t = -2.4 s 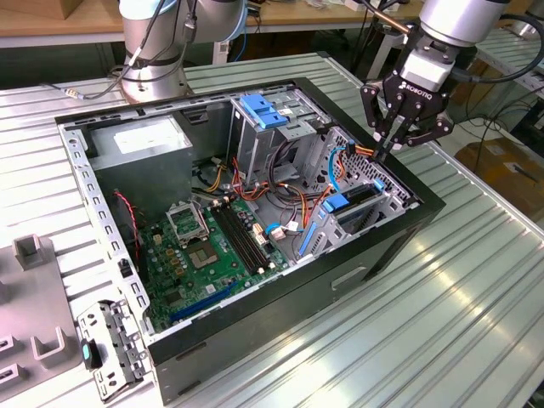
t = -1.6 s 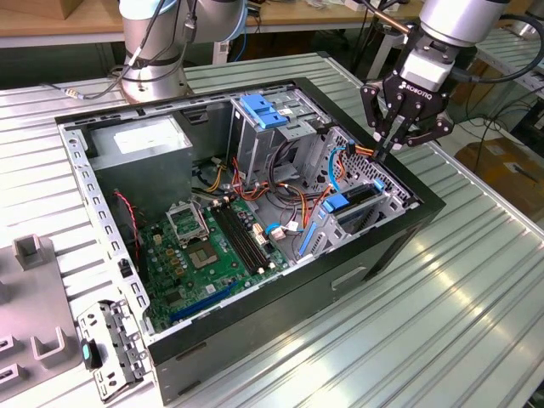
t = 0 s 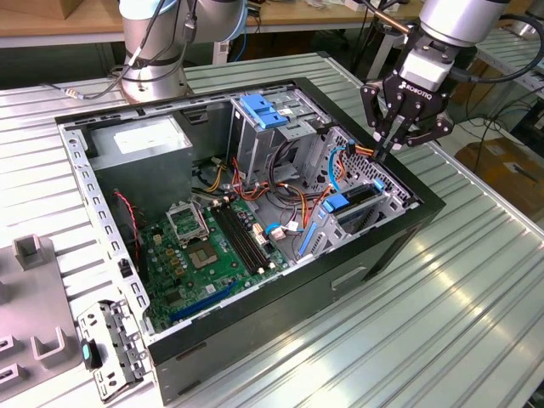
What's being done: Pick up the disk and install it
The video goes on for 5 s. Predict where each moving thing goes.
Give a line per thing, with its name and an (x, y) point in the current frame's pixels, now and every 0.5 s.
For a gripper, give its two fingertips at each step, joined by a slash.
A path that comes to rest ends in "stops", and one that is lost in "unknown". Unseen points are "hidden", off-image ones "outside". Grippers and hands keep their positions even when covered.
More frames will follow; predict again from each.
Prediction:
gripper: (379, 153)/(383, 155) (379, 153)/(383, 155) (379, 153)/(383, 155) (378, 153)/(382, 155) (375, 154)/(379, 156) (375, 154)/(379, 157) (374, 155)/(378, 157) (371, 156)/(374, 159) (370, 157)/(373, 160) (366, 159)/(369, 162) (367, 164)/(370, 167)

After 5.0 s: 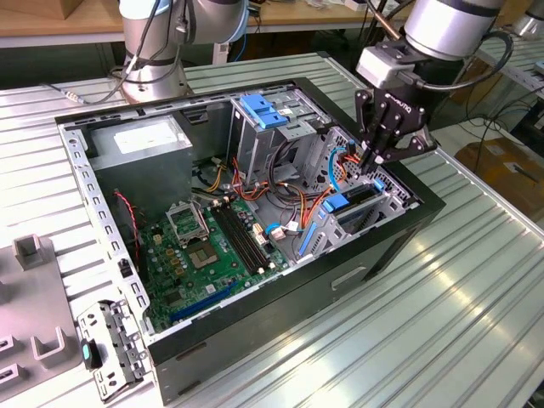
gripper: (367, 164)/(370, 167) (366, 169)/(369, 172) (364, 173)/(367, 176) (367, 178)/(370, 181) (366, 179)/(369, 182) stops

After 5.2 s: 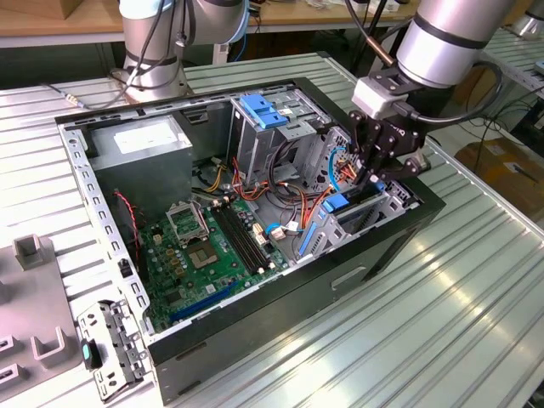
gripper: (362, 182)/(365, 185) (362, 183)/(364, 186) (361, 182)/(365, 186) (365, 172)/(372, 179) (367, 170)/(373, 176) (370, 172)/(370, 173) (370, 172)/(371, 172) stops

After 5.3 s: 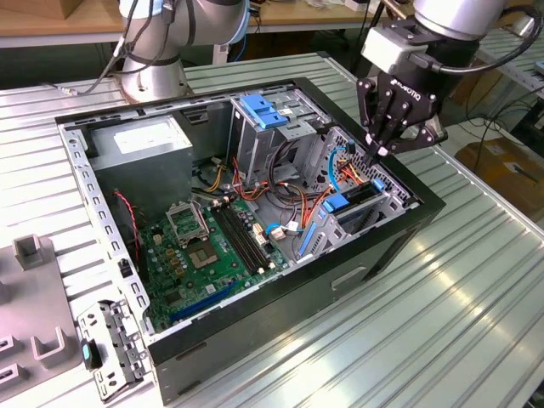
gripper: (372, 159)/(372, 159) (374, 158)/(374, 158) (371, 155)/(371, 155) (362, 150)/(363, 150) (355, 142)/(356, 142) (348, 137)/(348, 138) (349, 141)/(350, 141) (350, 142)/(357, 146) (354, 144)/(362, 147) (352, 142)/(359, 145) (351, 146)/(358, 149)

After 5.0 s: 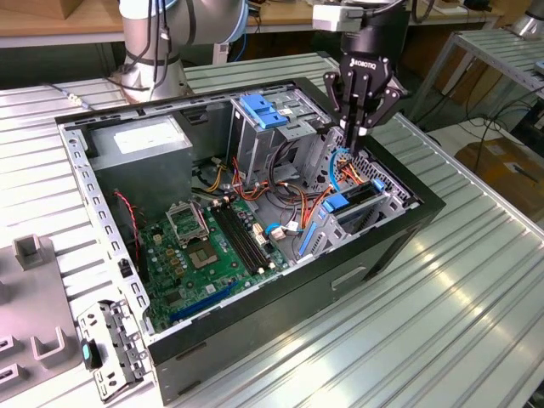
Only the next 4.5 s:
gripper: (351, 146)/(358, 149) (354, 151)/(357, 152) (354, 152)/(358, 153) (355, 155)/(358, 156) (352, 157)/(355, 158) (351, 160)/(354, 162) (348, 161)/(351, 163) (348, 165)/(351, 167) (349, 168)/(352, 170) (351, 173)/(354, 175)

